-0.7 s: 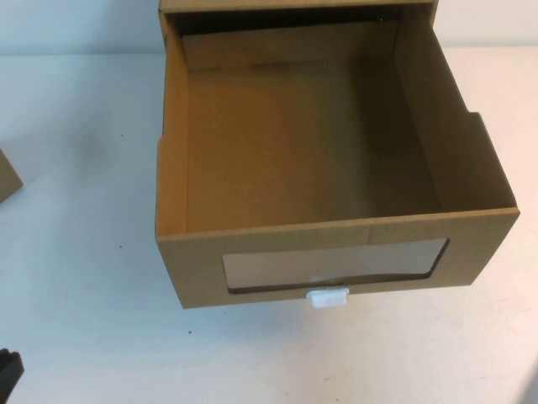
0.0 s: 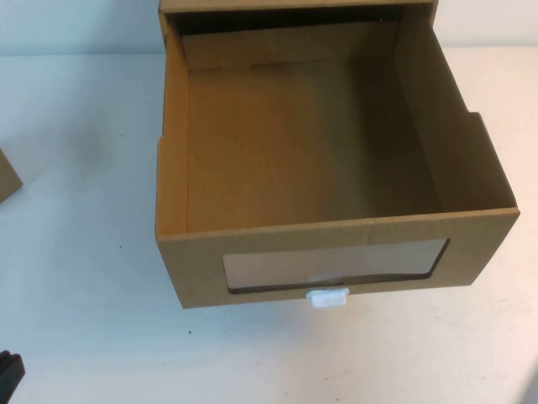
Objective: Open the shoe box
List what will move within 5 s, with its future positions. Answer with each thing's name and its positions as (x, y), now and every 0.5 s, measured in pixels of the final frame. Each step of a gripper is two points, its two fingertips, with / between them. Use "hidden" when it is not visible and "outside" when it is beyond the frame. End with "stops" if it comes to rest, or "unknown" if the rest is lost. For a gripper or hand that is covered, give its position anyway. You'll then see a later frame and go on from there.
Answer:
robot's left gripper: (9, 370)/(9, 370) (9, 370)/(9, 370) (8, 370)/(8, 370) (8, 370)/(8, 370) (7, 370)/(8, 370) (8, 371)/(8, 371) (8, 371)/(8, 371) outside outside outside outside

